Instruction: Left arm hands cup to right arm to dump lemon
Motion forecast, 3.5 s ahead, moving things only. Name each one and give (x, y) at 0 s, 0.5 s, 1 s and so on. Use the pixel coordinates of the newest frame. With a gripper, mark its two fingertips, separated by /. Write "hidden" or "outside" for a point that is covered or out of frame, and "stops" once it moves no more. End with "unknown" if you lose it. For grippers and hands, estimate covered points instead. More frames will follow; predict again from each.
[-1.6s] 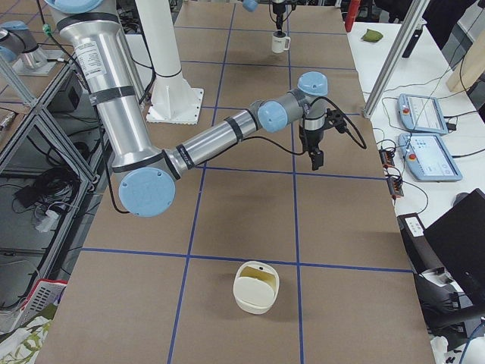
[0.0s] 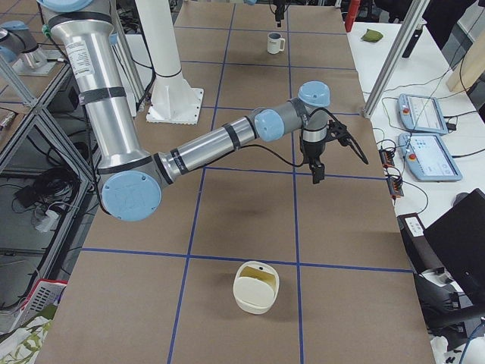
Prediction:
robot's left gripper: (282, 21)/(279, 28) outside/(282, 7) outside outside stops
robot's right gripper: (307, 164)/(316, 183) (309, 173)/(317, 194) (299, 193)/(305, 218) (283, 220)/(288, 246) (276, 228)/(281, 255) (273, 233)/(279, 259) stops

